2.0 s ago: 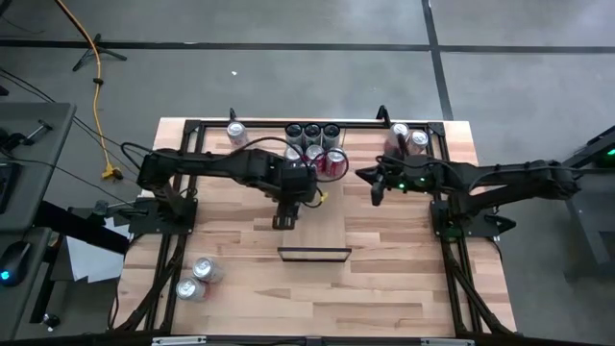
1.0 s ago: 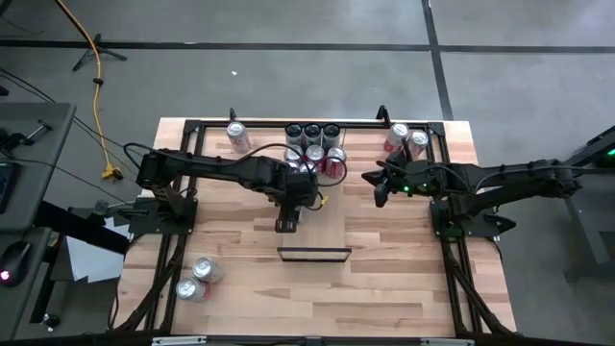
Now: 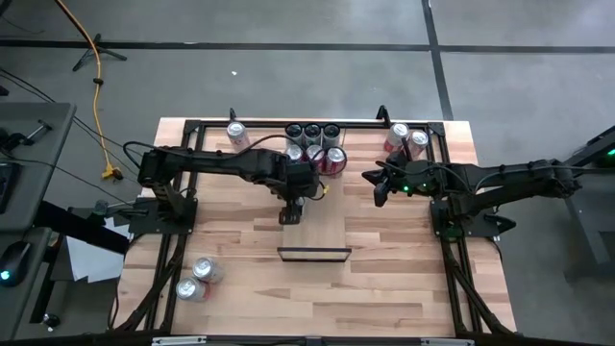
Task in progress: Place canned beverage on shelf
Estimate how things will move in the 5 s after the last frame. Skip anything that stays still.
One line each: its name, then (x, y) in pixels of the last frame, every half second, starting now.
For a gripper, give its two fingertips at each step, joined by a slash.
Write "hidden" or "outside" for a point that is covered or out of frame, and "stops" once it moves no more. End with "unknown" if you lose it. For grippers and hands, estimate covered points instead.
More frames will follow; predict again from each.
slim silver can with blue tab: (296, 208) (296, 208) (296, 208) (296, 208) (296, 208) (300, 201) (302, 198) (302, 198) (303, 197) (309, 194) (310, 193)
robot's left gripper: (300, 191)/(300, 210) (304, 185)/(308, 209) (271, 182)/(284, 204) (275, 211)/(281, 217) (287, 223)/(287, 223) (290, 216)/(290, 216) (286, 208)/(286, 208) (288, 207)/(288, 207) (293, 206)/(293, 206) (298, 199)/(298, 199) (300, 203)/(300, 203)

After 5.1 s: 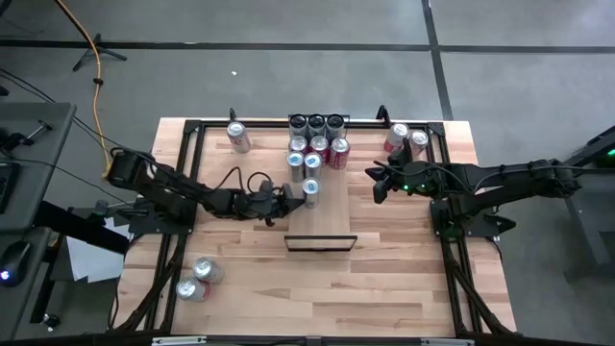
slim silver can with blue tab: (310, 193) (314, 191) (319, 188) (325, 185) (329, 183) (331, 183) stops
robot's left gripper: (303, 204)/(303, 204) (305, 201)/(305, 201) (314, 193)/(314, 193) (314, 197)/(314, 197) (321, 191)/(321, 191) (320, 184)/(320, 184) (313, 194)/(313, 194) (257, 155)/(257, 155) (242, 151)/(242, 151) stops
robot's right gripper: (366, 170)/(366, 170) (366, 170)/(366, 170) (366, 170)/(366, 170) (366, 170)/(366, 170) (365, 170)/(366, 170) (365, 170)/(365, 170) (364, 174)/(364, 174) (341, 210)/(341, 210) (328, 179)/(329, 179) (333, 182)/(343, 164) (327, 177)/(346, 164)

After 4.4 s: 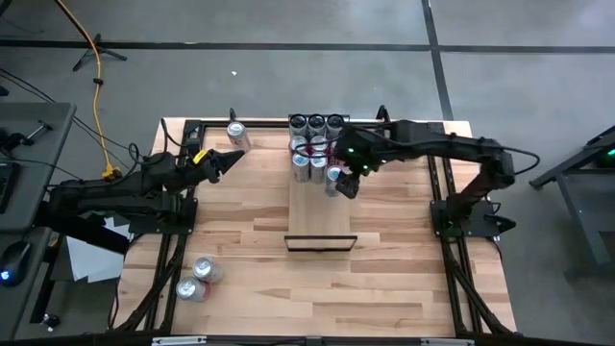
slim silver can with blue tab: (333, 182) (333, 182) (333, 182) (334, 180) (335, 175) (336, 170) stops
robot's right gripper: (337, 181)/(344, 167) (329, 175)/(348, 162) (326, 184)/(344, 169) (329, 181)/(345, 167) (334, 177)/(345, 169) (336, 164)/(350, 161) (332, 165)/(348, 161) (331, 163)/(347, 160) (333, 158)/(349, 154) (341, 152)/(354, 141) (334, 162)/(337, 146)

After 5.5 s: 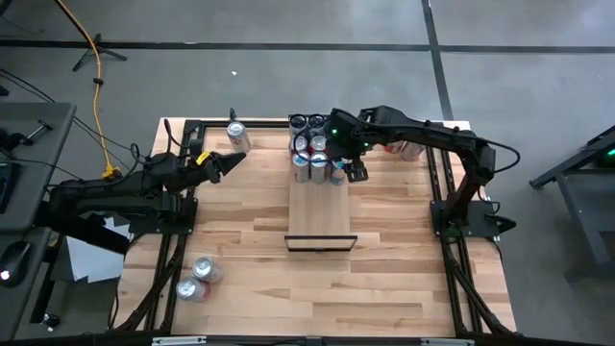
robot's right gripper: (343, 168)/(339, 151) (343, 169)/(338, 153) (341, 170)/(337, 155) (343, 166)/(345, 152) (341, 168)/(348, 155) (338, 168)/(346, 156) (338, 167)/(346, 155) (338, 167)/(345, 154) (335, 165)/(345, 151) (340, 161)/(347, 145) (363, 172)/(370, 155)

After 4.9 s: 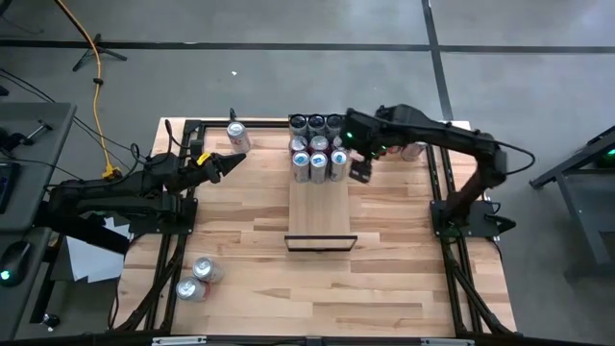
robot's left gripper: (245, 156)/(245, 156) (245, 154)/(245, 154) (246, 157)/(246, 157) (256, 164)/(256, 164) (258, 165)/(258, 165) (253, 148)/(253, 148) (253, 145)/(253, 145) (253, 140)/(253, 142) (250, 138)/(252, 154) (245, 159)/(248, 173) (203, 217)/(216, 228)
robot's right gripper: (354, 165)/(361, 148) (357, 170)/(363, 165) (350, 168)/(351, 168) (344, 167)/(344, 167) (347, 167)/(347, 167) (354, 153)/(354, 153) (352, 155)/(352, 155) (353, 153)/(353, 153) (353, 151)/(353, 151) (354, 147)/(354, 147) (355, 154)/(355, 154)

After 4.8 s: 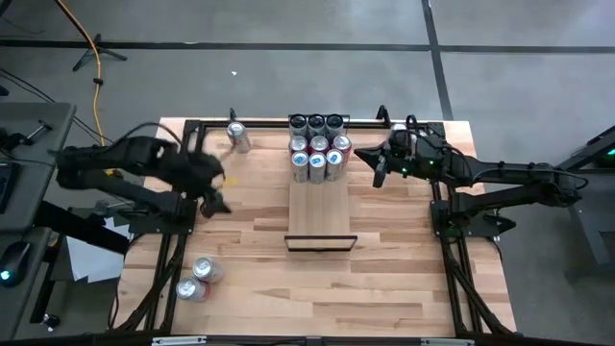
robot's left gripper: (219, 195)/(228, 208) (192, 243)/(208, 257) (198, 262)/(213, 277) (197, 260)/(212, 274) (194, 255)/(208, 271) (194, 253)/(208, 269) (189, 258)/(203, 274) (187, 261)/(201, 276) (194, 256)/(208, 271) stops

